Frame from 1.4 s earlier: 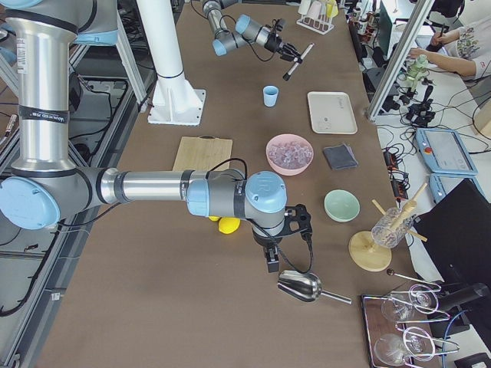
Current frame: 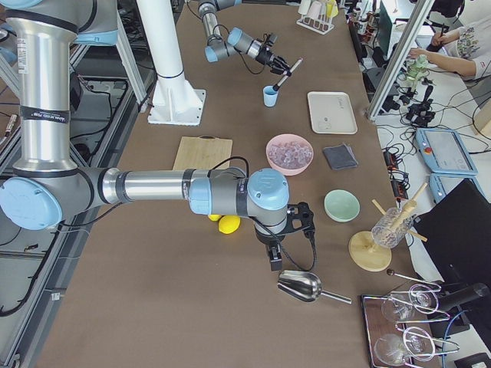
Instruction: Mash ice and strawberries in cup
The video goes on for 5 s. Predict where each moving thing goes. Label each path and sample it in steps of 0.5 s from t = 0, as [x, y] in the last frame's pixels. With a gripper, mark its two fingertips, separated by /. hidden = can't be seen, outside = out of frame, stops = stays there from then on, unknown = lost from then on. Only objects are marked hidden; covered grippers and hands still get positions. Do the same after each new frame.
steel muddler with black tip: [287, 75] [286, 74] [286, 73] [286, 71] [288, 68] [289, 65] [290, 53] [289, 33] [275, 26] [266, 30] [268, 36]
robot's left gripper: [292, 73]/[291, 76] [291, 76]/[290, 78] [293, 65]/[292, 67] [289, 72]/[288, 75] [287, 77]/[286, 80] [289, 71]/[287, 74] [307, 50]/[305, 52] [301, 29]/[300, 31] [273, 28]/[273, 29] [267, 32]/[266, 34] [270, 36]/[270, 37]
robot's right gripper: [269, 236]/[275, 264] [269, 236]/[275, 265] [269, 235]/[275, 264] [269, 236]/[275, 265] [269, 235]/[275, 264] [270, 235]/[275, 264] [271, 234]/[277, 262] [279, 228]/[287, 256] [275, 225]/[283, 253] [275, 220]/[283, 248] [275, 219]/[283, 247]

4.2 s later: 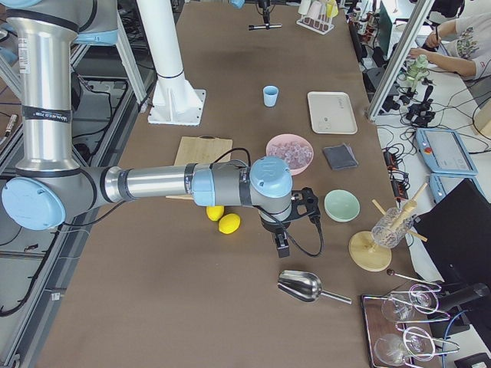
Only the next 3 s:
steel muddler with black tip: [265, 27] [267, 33] [269, 37] stops
robot's left gripper: [267, 29]/[267, 30] [268, 35]/[268, 36] [272, 35]/[272, 37] [282, 26]/[283, 30] [285, 21]/[286, 25] [290, 11]/[292, 14] [293, 3]/[294, 6]

